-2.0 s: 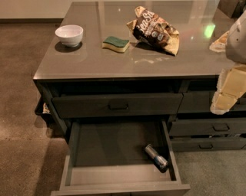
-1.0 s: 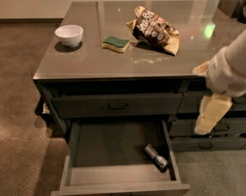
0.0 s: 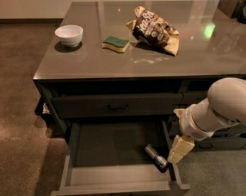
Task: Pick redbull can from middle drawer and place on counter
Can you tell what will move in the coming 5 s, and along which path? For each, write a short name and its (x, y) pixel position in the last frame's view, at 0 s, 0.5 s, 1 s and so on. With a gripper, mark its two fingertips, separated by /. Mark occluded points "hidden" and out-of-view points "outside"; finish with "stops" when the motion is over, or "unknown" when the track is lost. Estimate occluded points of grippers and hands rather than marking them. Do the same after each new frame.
robot gripper with yellow fingers: (171, 161)/(175, 111) (168, 161)/(170, 112) (155, 160)/(156, 114) (144, 164)/(147, 123) (136, 163)/(141, 127) (136, 162)/(141, 128) (136, 162)/(141, 129) (144, 164)/(148, 131) (146, 165)/(150, 132) (150, 166)/(153, 134) (151, 167)/(155, 136)

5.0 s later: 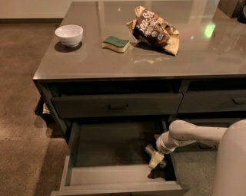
blue and silver Red Bull can: (156, 157) (156, 156) (155, 156) (154, 156) (152, 155) (151, 154) (151, 151) (151, 131) (149, 107) (147, 83) (141, 67)
robot gripper with yellow fingers: (151, 167)/(155, 136) (149, 166)/(152, 139) (148, 161)/(151, 143) (145, 160)/(147, 143) (142, 159)/(144, 143) (140, 157)/(141, 142) (140, 155)/(140, 140) (139, 138)/(139, 122) (136, 117)/(136, 100) (133, 93)/(133, 76) (127, 78)/(128, 61)

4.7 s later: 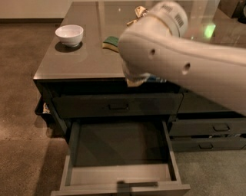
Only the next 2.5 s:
blue and silver Red Bull can: (146, 74) (139, 64) (131, 53) (131, 52) (130, 50) (129, 49)
robot gripper with yellow fingers: (131, 85)/(131, 68) (125, 74)/(126, 58) (120, 64)/(121, 48) (119, 62)/(120, 47) (118, 60)/(120, 46) (118, 59)/(119, 45)

